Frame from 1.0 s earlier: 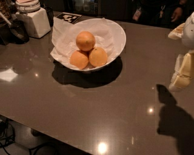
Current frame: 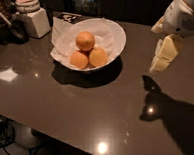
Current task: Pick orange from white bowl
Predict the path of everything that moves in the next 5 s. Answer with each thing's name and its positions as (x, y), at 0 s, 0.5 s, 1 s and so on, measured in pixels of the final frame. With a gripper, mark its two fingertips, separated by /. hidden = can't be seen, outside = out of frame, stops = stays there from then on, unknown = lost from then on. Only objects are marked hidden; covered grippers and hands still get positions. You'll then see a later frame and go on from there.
robot gripper: (153, 72)/(152, 30) (143, 70)/(142, 29) (122, 67)/(120, 29) (115, 65)/(114, 29) (105, 59)/(105, 24) (94, 51)/(96, 19) (87, 47)/(89, 18) (82, 47)/(85, 19) (79, 48)/(82, 21) (80, 49)/(84, 23) (82, 51)/(86, 27)

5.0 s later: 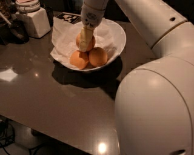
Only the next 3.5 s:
orange: (85, 41) (85, 41) (88, 38) (90, 36) (91, 36) (94, 36) (96, 38) (97, 40)
robot gripper: (82, 51)/(86, 27) (82, 49)/(86, 32) (85, 47)/(89, 31) (86, 46)/(90, 29) (87, 46)/(91, 29) (89, 46)/(93, 29) (91, 48)/(94, 30) (91, 51)/(95, 31)

